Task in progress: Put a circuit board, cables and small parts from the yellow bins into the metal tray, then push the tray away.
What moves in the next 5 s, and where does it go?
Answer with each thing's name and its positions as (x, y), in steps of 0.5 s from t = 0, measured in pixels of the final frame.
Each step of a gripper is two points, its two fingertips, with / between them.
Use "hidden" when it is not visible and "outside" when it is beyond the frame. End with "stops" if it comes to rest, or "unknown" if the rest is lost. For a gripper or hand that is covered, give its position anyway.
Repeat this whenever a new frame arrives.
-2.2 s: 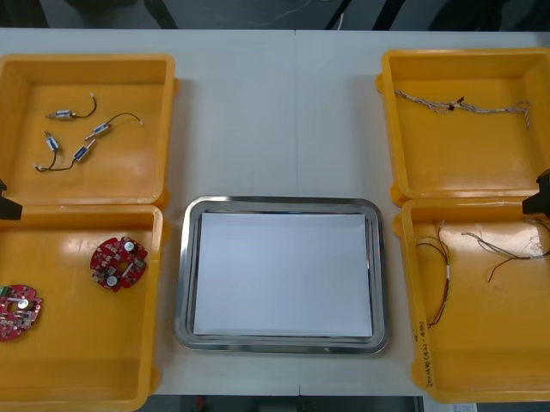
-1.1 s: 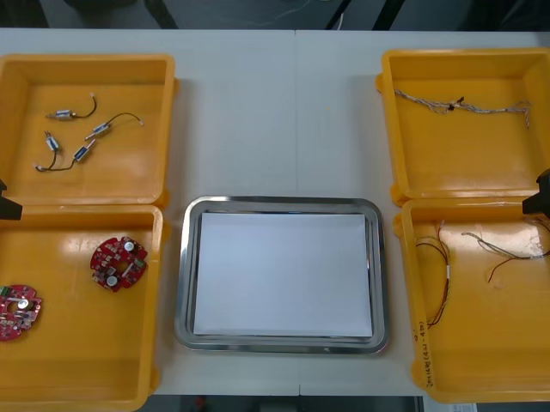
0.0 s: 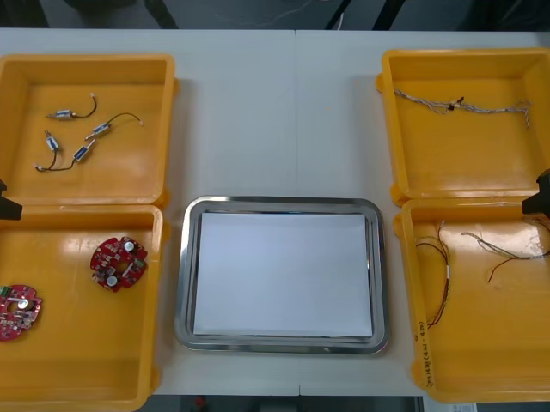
robot's left gripper: (17, 215)/outside (17, 215)/outside (17, 215)/outside (17, 215)/outside (18, 219)/outside (4, 249)/outside (10, 256)/outside (20, 265)/outside (25, 271)/outside (34, 278)/(5, 278) (40, 287)/(11, 287)
robot's right gripper: (523, 210)/outside (523, 210)/outside (523, 210)/outside (523, 210)/outside (527, 211)/outside (521, 230)/outside (493, 237)/(526, 241) (459, 244)/(489, 249) (445, 255)/(474, 259) (441, 255)/(468, 260) (439, 264)/(467, 268)

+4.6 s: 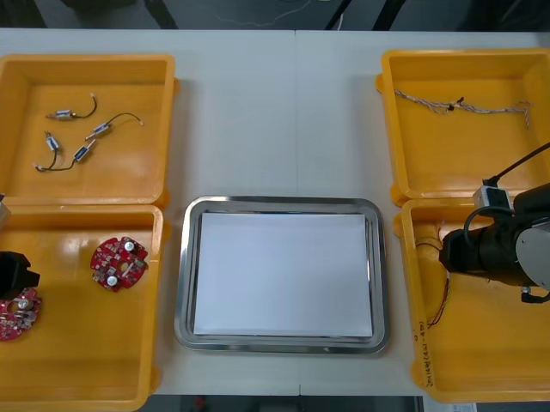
round red circuit board: (14, 312) (14, 312) (14, 312) (14, 312) (14, 312) (15, 311) (23, 310) (35, 312) (48, 315) (56, 319) (61, 321)
red, black and yellow cable bundle: (441, 274) (441, 274) (441, 274) (441, 274) (441, 274) (441, 274) (443, 274) (467, 273) (511, 268) (537, 260) (530, 247)
robot's left gripper: (36, 280)/(7, 280) (41, 288)/(13, 289) (44, 297)/(15, 298) (49, 300)/(21, 301) (51, 304)/(24, 302) (40, 304)/(31, 304) (41, 304)/(33, 303) (58, 303)/(49, 301) (74, 316)/(67, 314) (82, 316)/(75, 315) (90, 318)/(67, 312)
robot's right gripper: (441, 257)/(469, 262) (438, 265)/(466, 268) (435, 266)/(463, 270) (434, 269)/(461, 273) (434, 270)/(461, 274) (433, 268)/(459, 273) (444, 270)/(445, 271) (461, 268)/(462, 268) (545, 263)/(546, 263) outside (539, 229)/(540, 229)

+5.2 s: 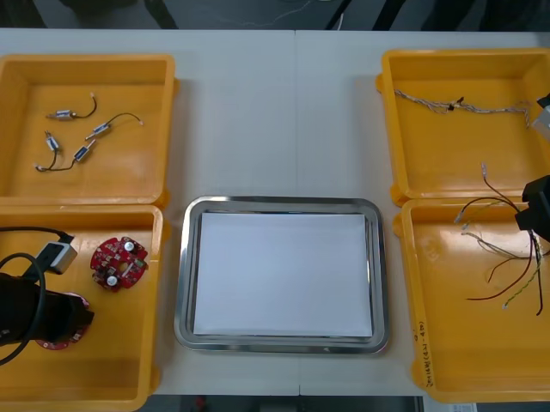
round red circuit board: (62, 321) (62, 321) (62, 321) (62, 321) (62, 321) (62, 321) (60, 321) (58, 322) (54, 321) (47, 314) (40, 307)
red, black and yellow cable bundle: (519, 240) (473, 243) (450, 241) (446, 241) (440, 245) stops
robot's left gripper: (91, 318)/(67, 312) (64, 314)/(38, 307) (53, 302)/(25, 294) (48, 289)/(21, 281) (62, 291)/(36, 283) (70, 295)/(46, 287) (74, 297)/(50, 289) (75, 293)/(51, 286) (63, 289)/(61, 289) (54, 290)/(52, 289) (48, 273)/(46, 272)
robot's right gripper: (518, 224)/(519, 223) (470, 224)/(471, 223) (440, 220)/(441, 219) (439, 222)/(439, 221) (429, 225)/(429, 224) stops

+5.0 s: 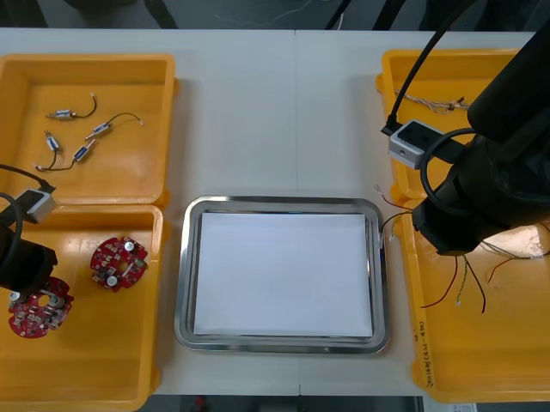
round red circuit board: (40, 307) (54, 280) (82, 265) (134, 269) (185, 273) (218, 281) (223, 296) (225, 298) stops
red, black and yellow cable bundle: (437, 247) (437, 247) (437, 247) (437, 247) (437, 247) (437, 247) (437, 248) (437, 248) (437, 248) (421, 252) (381, 263)
robot's left gripper: (48, 273)/(46, 272) (57, 249)/(55, 248) (103, 222)/(101, 221) (166, 213)/(165, 212) (211, 228)/(209, 227) (225, 253)/(223, 252) (233, 266)/(231, 265) (235, 268)/(233, 267) (248, 274)/(224, 260) (250, 271)/(225, 260) (231, 239)/(202, 233)
robot's right gripper: (430, 225)/(431, 225) (430, 225)/(431, 225) (430, 225)/(431, 225) (430, 225)/(431, 225) (429, 226)/(430, 225) (429, 226)/(430, 225) (429, 226)/(430, 225) (429, 226)/(430, 225) (429, 226)/(430, 226) (427, 228)/(427, 228) (386, 246)/(387, 245)

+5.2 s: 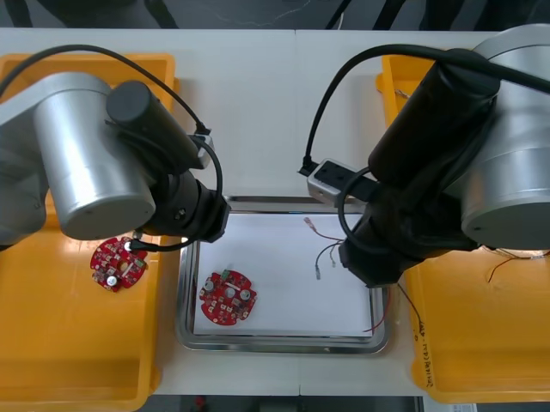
red, black and yellow cable bundle: (365, 268) (353, 277) (348, 288) (339, 293) (332, 298) (327, 303) stops
robot's left gripper: (218, 227)/(189, 222) (149, 188)/(118, 183) (107, 179)/(76, 177) (91, 171)/(62, 167) (84, 165)/(58, 156) (84, 147)/(59, 140) (84, 148)/(63, 136) (90, 149)/(68, 138) (93, 158)/(73, 147) (100, 161)/(80, 149) (101, 164)/(81, 152)
robot's right gripper: (358, 254)/(358, 253) (346, 261)/(346, 260) (340, 269)/(340, 268) (327, 280)/(327, 279) (321, 290)/(321, 289) (315, 299)/(315, 298) (314, 308)/(318, 283) (318, 303)/(328, 274) (323, 224)/(338, 196) (379, 136)/(404, 119) (447, 91)/(479, 82)

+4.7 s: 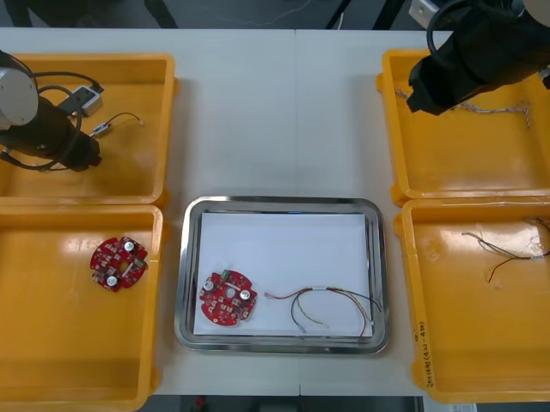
small silver part with black wire: (76, 157) (78, 158) (80, 159) (74, 160) (65, 146) (88, 139) (130, 142) (185, 185) (225, 217) (229, 236) (224, 245)
robot's left gripper: (100, 162)/(80, 151) (100, 163)/(84, 154) (96, 160)/(89, 157) (90, 163)/(83, 160) (84, 152)/(77, 148) (104, 143)/(95, 141) (147, 145)/(137, 142) (206, 175)/(196, 174) (230, 216)/(220, 214) (240, 231)/(231, 228) (232, 239)/(224, 237)
robot's right gripper: (413, 107)/(442, 94) (463, 88)/(496, 82) (490, 94)/(524, 92) (488, 98)/(519, 97) (481, 83)/(510, 85) (480, 82)/(508, 86) (473, 78)/(499, 82) (460, 91)/(484, 97) (456, 86)/(480, 92) (456, 96)/(480, 101) (454, 97)/(477, 103)

